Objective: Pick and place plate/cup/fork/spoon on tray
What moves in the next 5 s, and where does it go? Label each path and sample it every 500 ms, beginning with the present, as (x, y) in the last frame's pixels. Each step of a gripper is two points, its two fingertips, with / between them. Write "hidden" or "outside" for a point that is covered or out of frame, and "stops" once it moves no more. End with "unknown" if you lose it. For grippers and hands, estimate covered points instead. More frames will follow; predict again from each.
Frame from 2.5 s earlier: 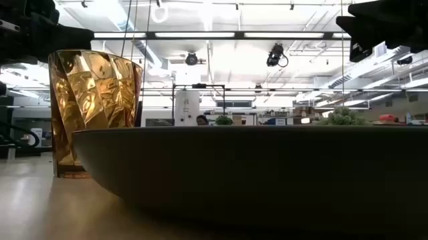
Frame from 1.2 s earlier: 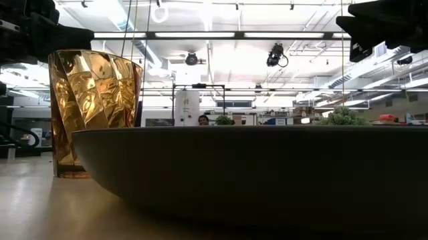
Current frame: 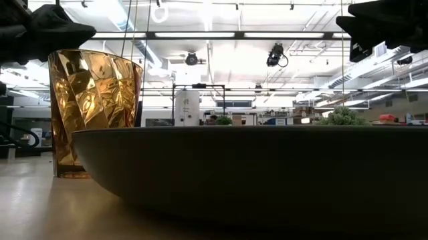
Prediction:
amber faceted cup: (94, 112) (94, 112) (94, 112) (94, 112) (94, 112) (94, 112) (93, 113) (87, 111) (146, 113) (205, 115) (241, 116)
robot's left gripper: (95, 33)/(94, 32) (95, 59)/(91, 53) (91, 83)/(83, 67) (104, 71)/(98, 53) (106, 72)/(101, 57) (107, 90)/(101, 80) (104, 102)/(99, 96) (104, 102)/(104, 102) (145, 76)/(145, 75) (204, 106)/(204, 106) (247, 108)/(247, 108)

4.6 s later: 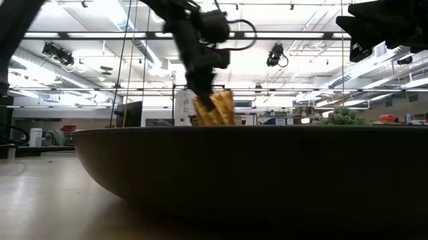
amber faceted cup: (217, 115) (247, 116) (262, 119) (254, 127) (254, 130) (257, 132) (257, 132) (261, 132) (268, 132) (272, 132) (275, 132)
robot's left gripper: (216, 109)/(216, 109) (251, 106)/(251, 106) (254, 109)/(255, 109) (247, 114)/(248, 114) (250, 115)/(252, 115) (238, 101)/(240, 100) (232, 131)/(233, 131) (244, 135)/(247, 137) (251, 131)/(255, 132) (263, 129)/(267, 128) (272, 132)/(277, 131)

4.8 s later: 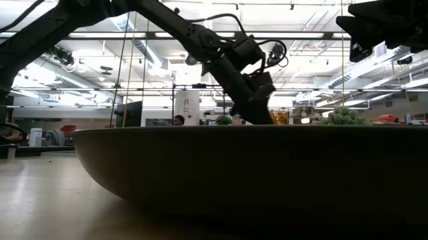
amber faceted cup: (274, 132) (277, 132) (286, 133) (286, 133) (293, 133) stops
robot's left gripper: (268, 130)/(273, 130) (264, 130)/(268, 131) (268, 124)/(274, 124) (270, 122)/(275, 122) (261, 120)/(265, 120) (221, 130)/(221, 129) (196, 113)/(195, 113) (193, 105)/(196, 103) (176, 113)/(190, 104) (161, 138)/(174, 129) (160, 155)/(173, 148)

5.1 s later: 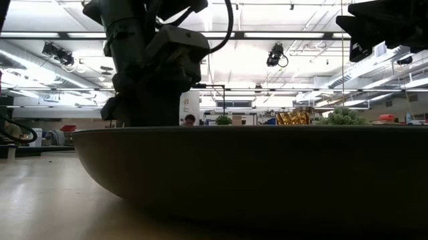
dark round plate: (266, 175) (258, 178) (282, 90) (281, 85) (271, 121) (266, 137) (263, 139) (261, 137) (258, 134) (258, 137) (259, 140)
robot's left gripper: (161, 155)/(172, 148) (167, 152)/(168, 151) (196, 131)/(196, 131) (227, 113)/(227, 113) (224, 120)/(224, 120) (218, 141)/(219, 141) (217, 141)/(217, 141) (216, 133)/(216, 133) (215, 130)/(216, 130) (215, 130)/(215, 130) (217, 129)/(220, 128)

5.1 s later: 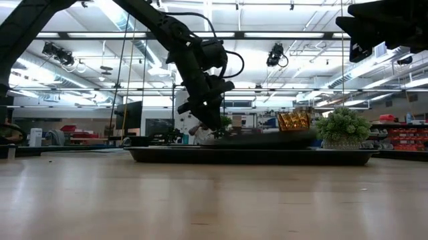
dark round plate: (259, 141) (263, 144) (274, 147) (279, 147) stops
metal fork: hidden hidden hidden hidden hidden hidden hidden hidden hidden (7, 173) (19, 170)
robot's left gripper: (215, 130)/(220, 129) (194, 139)/(197, 140) (209, 155)/(211, 156) (193, 121)/(197, 119) (153, 115)/(160, 112) (89, 101)/(103, 99) outside outside outside outside outside

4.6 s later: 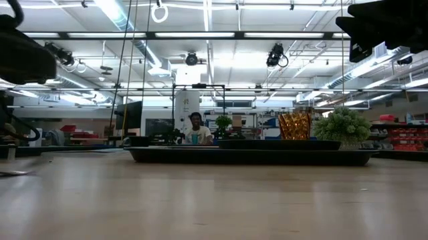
metal fork: (7, 173) (22, 169) (37, 166) (56, 145) (105, 123) (160, 128) (173, 136) (187, 144) hidden hidden hidden
robot's left gripper: outside outside (11, 174)/(13, 173) (35, 152)/(37, 151) (122, 120)/(124, 120) (176, 124)/(177, 124) (193, 121)/(195, 121) (200, 143)/(201, 143) (197, 150)/(202, 149) (198, 144)/(208, 141) (192, 100)/(200, 93)

